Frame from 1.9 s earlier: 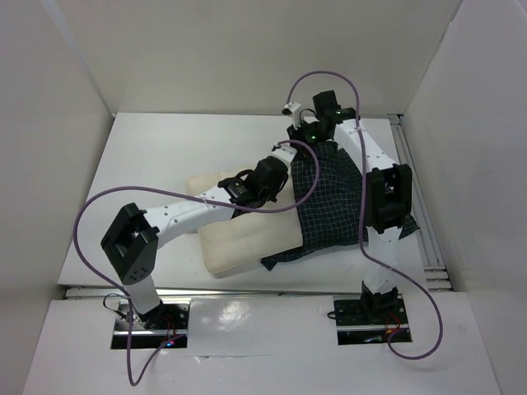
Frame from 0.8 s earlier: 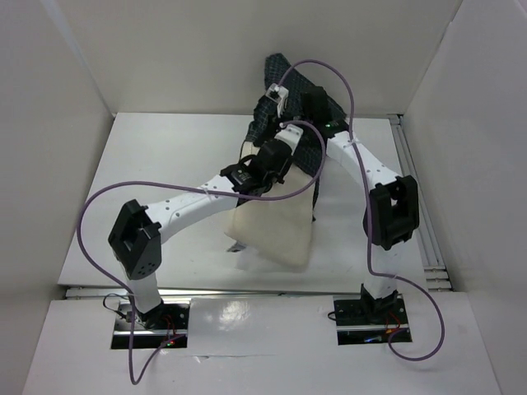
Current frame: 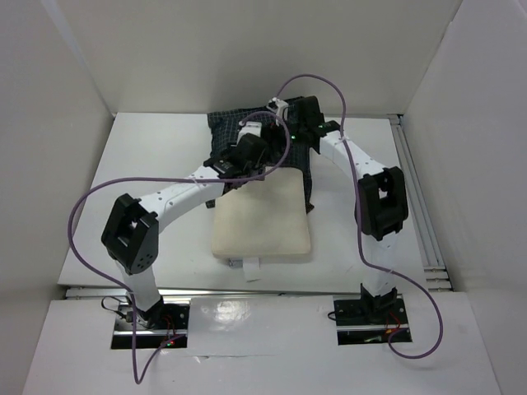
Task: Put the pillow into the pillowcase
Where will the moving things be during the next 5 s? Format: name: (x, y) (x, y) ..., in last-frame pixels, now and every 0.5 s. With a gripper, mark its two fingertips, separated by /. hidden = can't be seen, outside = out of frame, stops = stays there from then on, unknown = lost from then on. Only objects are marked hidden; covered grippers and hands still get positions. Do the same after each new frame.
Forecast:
cream pillow: (262, 211) (256, 211) (257, 211) (270, 204) (282, 198) (280, 202) (272, 199) (260, 192) (257, 191) (266, 207) (277, 227)
dark plaid pillowcase: (259, 144) (259, 142) (260, 143) (264, 139) (266, 137) (257, 140) (218, 147) (177, 172) (170, 185) (176, 208) (184, 236)
robot's left gripper: (240, 167)/(259, 169) (181, 175)/(209, 163) (153, 210)/(178, 193) (172, 200)/(197, 190) (214, 184)/(234, 185) (237, 170)/(237, 170) (228, 205)/(228, 205) (237, 229)/(237, 229) (251, 246)/(251, 246) (234, 213)/(260, 224) (218, 184)/(245, 186)
robot's right gripper: (252, 159)/(265, 153) (229, 172)/(251, 161) (221, 196)/(239, 192) (249, 186)/(250, 185) (253, 170)/(254, 170) (252, 171)/(253, 170) (230, 180)/(231, 180) (211, 185)/(212, 185) (208, 187)/(210, 187) (220, 172)/(235, 168) (238, 183)/(256, 175)

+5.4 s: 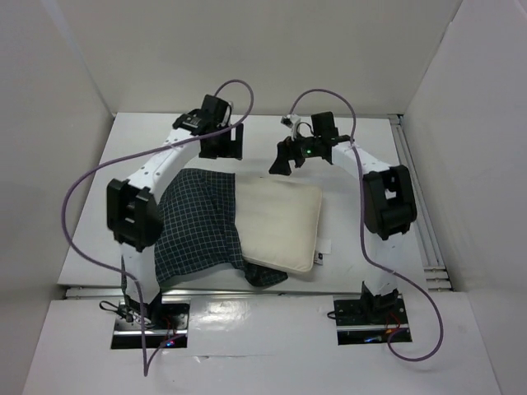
cream pillow: (276, 224) (273, 232) (272, 233) (271, 233) (268, 233) (261, 233) (256, 234) (263, 238) (266, 241) stops
dark plaid pillowcase: (189, 230) (179, 233) (179, 237) (179, 240) (182, 231) (188, 213) (194, 196) (189, 203) (185, 208) (182, 207) (188, 204)
robot's left gripper: (216, 158)/(241, 158) (216, 170)/(238, 174) (222, 190)/(222, 190) (229, 156)/(229, 156) (219, 159)/(220, 159) (205, 130)/(225, 129) (231, 129)/(254, 134) (218, 173)/(239, 180) (226, 177)/(248, 187) (232, 189)/(233, 189) (240, 178)/(240, 178)
robot's right gripper: (269, 172)/(279, 160) (262, 188)/(269, 177) (262, 183)/(270, 170) (246, 195)/(251, 180) (241, 198)/(241, 197) (258, 155)/(258, 155) (247, 182)/(247, 182) (256, 189)/(256, 189) (256, 190)/(256, 190) (255, 194)/(255, 194) (253, 193)/(253, 193)

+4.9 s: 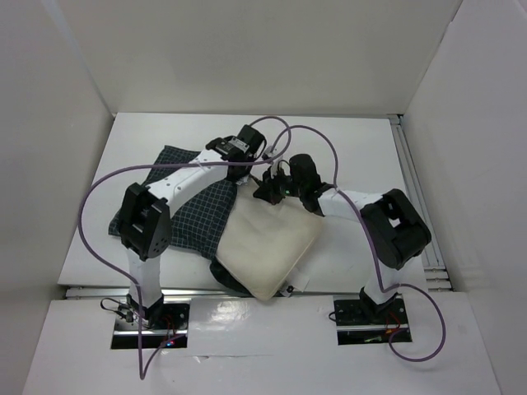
cream pillow: (267, 241) (264, 243) (260, 246) (260, 246) (263, 246) (263, 246) (262, 244) (264, 241) (263, 246) (275, 250) (282, 235)
dark plaid pillowcase: (183, 206) (195, 191) (201, 176) (203, 175) (209, 188) (210, 188) (218, 183) (237, 166) (236, 158) (237, 173) (240, 164)
robot's left gripper: (237, 181)/(237, 181) (256, 179)/(256, 179) (271, 203)/(271, 203) (269, 208)/(269, 208) (262, 188)/(262, 188) (266, 191)/(266, 191) (270, 189)/(270, 189) (286, 189)/(286, 189) (287, 206)/(287, 206) (284, 221)/(284, 221) (263, 229)/(285, 245)
robot's right gripper: (254, 193)/(254, 193) (252, 186)/(252, 186) (262, 188)/(262, 188) (261, 187)/(265, 187) (263, 188)/(283, 182) (269, 218)/(288, 210) (274, 211)/(274, 211) (279, 201)/(279, 201) (282, 206)/(282, 206) (290, 204)/(290, 204) (305, 189)/(305, 189)

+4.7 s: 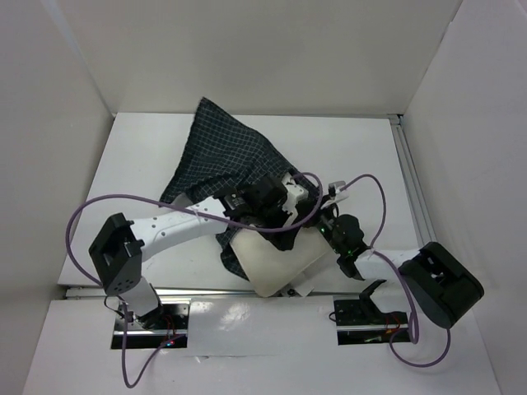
cream pillow: (282, 249) (282, 224) (284, 219) (286, 219) (285, 221) (277, 216) (266, 200) (267, 191) (277, 205) (282, 219) (282, 219)
dark plaid pillowcase: (232, 172) (247, 158) (252, 158) (253, 158) (251, 160) (238, 160) (206, 163) (185, 173) (195, 191) (202, 207) (201, 207)
robot's left gripper: (273, 231)/(292, 247) (231, 225)/(257, 234) (188, 223)/(213, 216) (190, 230)/(213, 221) (210, 225)/(231, 223) (236, 221)/(236, 221) (234, 229)/(234, 229) (258, 241)/(258, 241) (259, 229)/(281, 243) (233, 183)/(256, 186) (238, 172)/(256, 177)
robot's right gripper: (296, 198)/(296, 198) (290, 168)/(314, 168) (252, 187)/(276, 177) (243, 218)/(256, 210) (253, 209)/(253, 209) (248, 205)/(248, 205) (233, 183)/(233, 183) (240, 175)/(240, 175) (232, 182)/(252, 176) (276, 177)/(298, 175) (286, 184)/(298, 174)

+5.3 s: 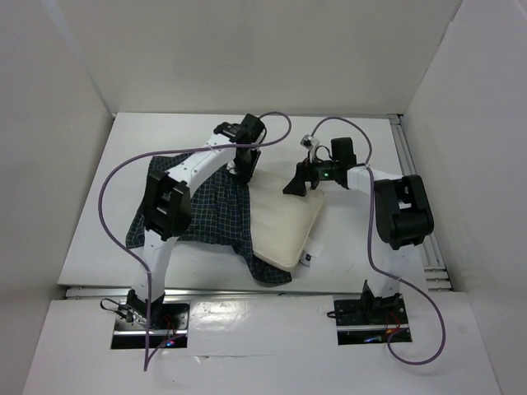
cream pillow: (282, 219) (275, 219) (255, 221) (255, 213) (267, 216) (273, 221) (275, 228) (278, 235) (273, 235) (243, 241) (223, 247)
dark plaid pillowcase: (201, 207) (202, 200) (219, 163) (254, 141) (256, 148) (248, 158) (236, 169) (224, 179) (224, 178) (214, 178) (207, 179)
robot's left gripper: (239, 181)/(246, 183) (253, 173)/(253, 173) (270, 163)/(270, 163) (295, 197)/(295, 197) (284, 190)/(284, 190) (300, 181)/(300, 181) (291, 195)/(291, 195) (292, 208)/(292, 208) (271, 212)/(292, 231) (251, 207)/(276, 224) (242, 231)/(268, 239)
robot's right gripper: (283, 190)/(292, 180) (278, 187)/(278, 187) (275, 200)/(275, 200) (282, 202)/(282, 202) (290, 199)/(290, 199) (289, 192)/(289, 192) (296, 186)/(296, 186) (298, 188)/(298, 188) (291, 188)/(291, 188) (261, 208)/(277, 205) (307, 184)/(330, 190)

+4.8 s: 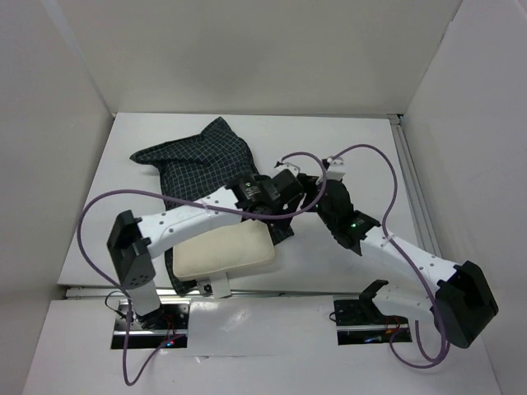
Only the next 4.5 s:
cream pillow: (223, 245) (222, 248) (222, 249) (222, 241) (221, 232) (216, 230) (215, 215) (229, 196) (243, 193) (253, 196)
dark plaid pillowcase: (207, 179) (208, 180) (208, 180) (205, 174) (202, 168) (204, 169) (222, 162) (274, 155) (301, 160) (302, 161)
robot's left gripper: (254, 209)/(281, 222) (240, 236)/(267, 237) (239, 234)/(265, 231) (248, 227)/(248, 227) (238, 197)/(238, 197) (233, 199)/(233, 199) (231, 191)/(231, 191) (252, 187)/(252, 187) (264, 192)/(264, 192) (280, 178)/(280, 178)
robot's right gripper: (289, 189)/(313, 191) (308, 187)/(328, 193) (302, 185)/(321, 189) (296, 192)/(313, 192) (270, 204)/(286, 196) (253, 175)/(265, 159) (248, 186)/(248, 186) (266, 207)/(266, 207) (256, 227)/(256, 227) (274, 205)/(295, 195)

